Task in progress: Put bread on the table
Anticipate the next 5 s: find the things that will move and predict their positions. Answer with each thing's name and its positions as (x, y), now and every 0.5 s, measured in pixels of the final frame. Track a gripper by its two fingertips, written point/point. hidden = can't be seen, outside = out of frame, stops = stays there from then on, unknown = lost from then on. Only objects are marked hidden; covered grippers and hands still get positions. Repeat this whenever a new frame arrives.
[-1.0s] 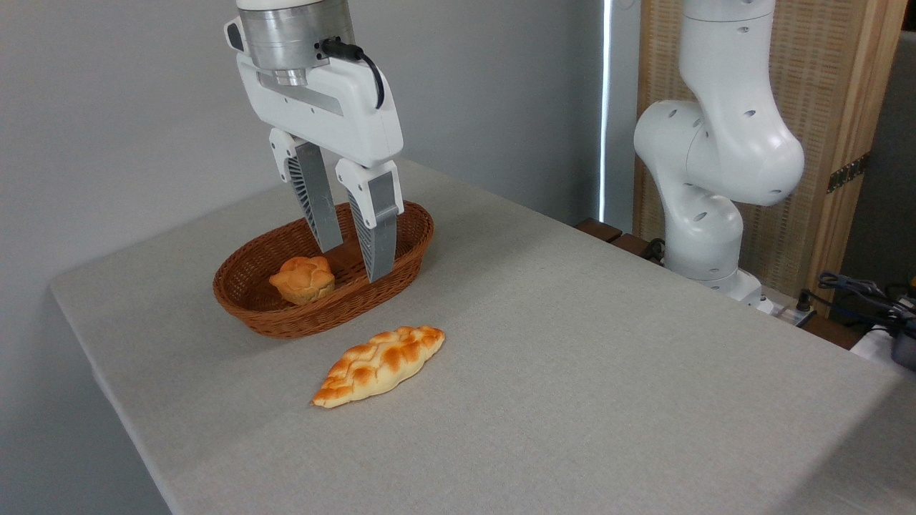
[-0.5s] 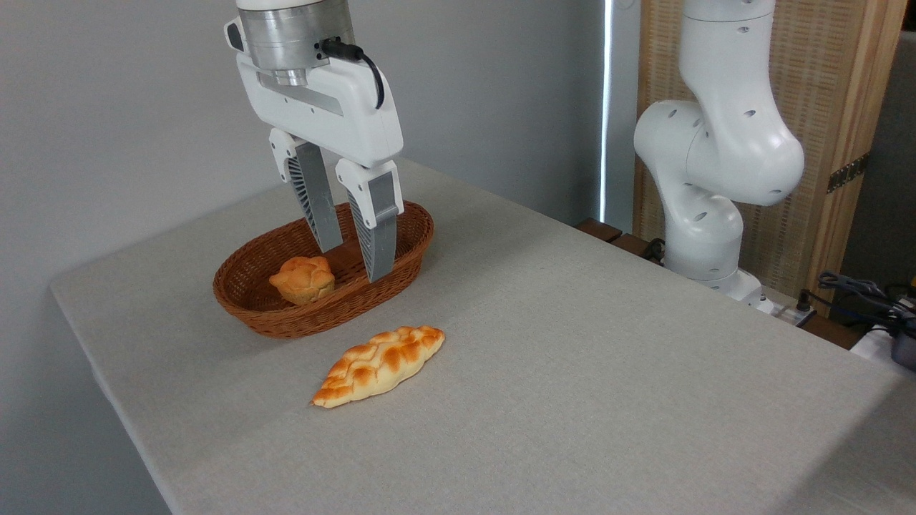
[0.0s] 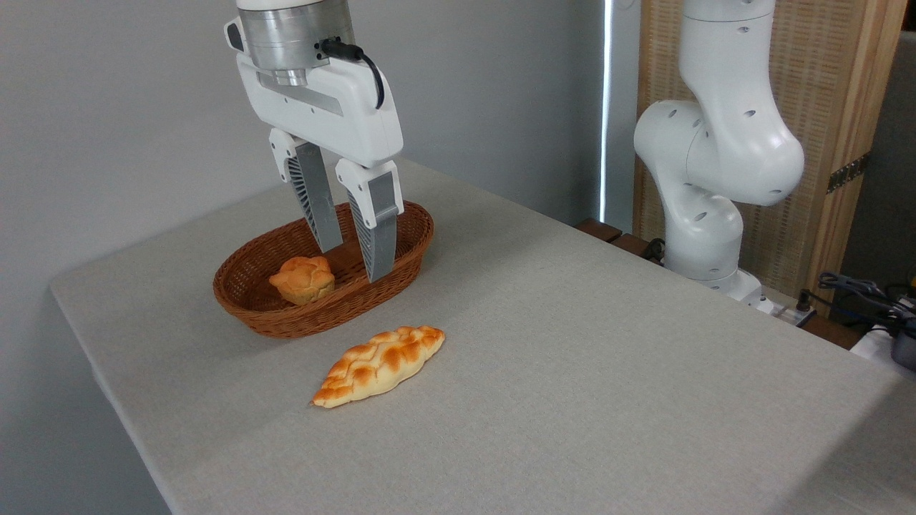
round orange bread bun: (302, 280) (302, 280) (302, 280) (302, 280) (302, 280) (302, 280) (302, 280) (301, 283) (301, 285) (295, 279) (281, 258)
robot gripper: (331, 248)/(379, 278) (329, 248)/(376, 278) (328, 245)/(372, 278) (308, 239)/(341, 270) (289, 234)/(310, 262) (302, 243)/(322, 273) (305, 263)/(323, 293) (303, 272)/(322, 303) (306, 278)/(318, 302) (298, 270)/(308, 294) (283, 250)/(295, 271)

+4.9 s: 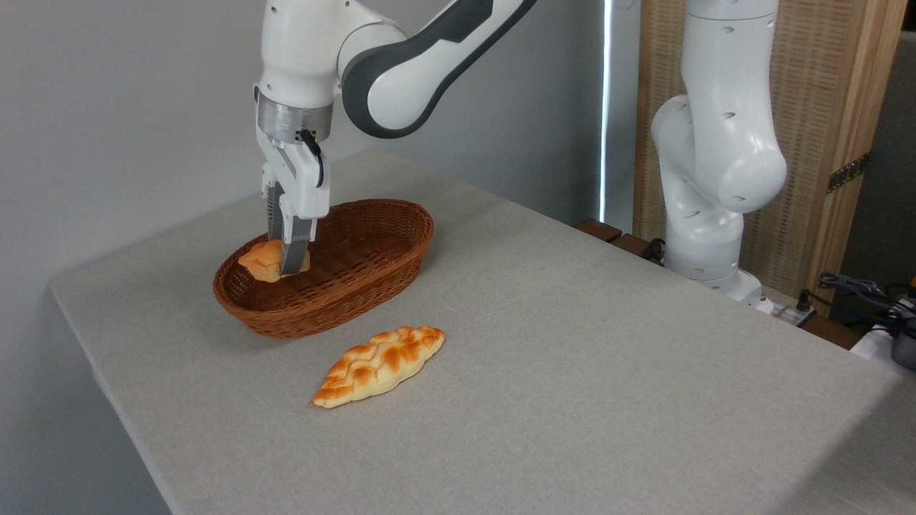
round orange bread bun: (275, 260) (305, 250) (389, 248) (439, 338) (451, 370) (459, 376) stops
robot gripper: (278, 252)/(289, 273) (306, 242)/(321, 263) (389, 237)/(405, 260) (438, 327)/(455, 352) (450, 360)/(467, 387) (441, 352)/(465, 392) (391, 285)/(427, 327) (316, 240)/(365, 275) (309, 257)/(359, 292) (330, 254)/(378, 288) (346, 251)/(394, 284)

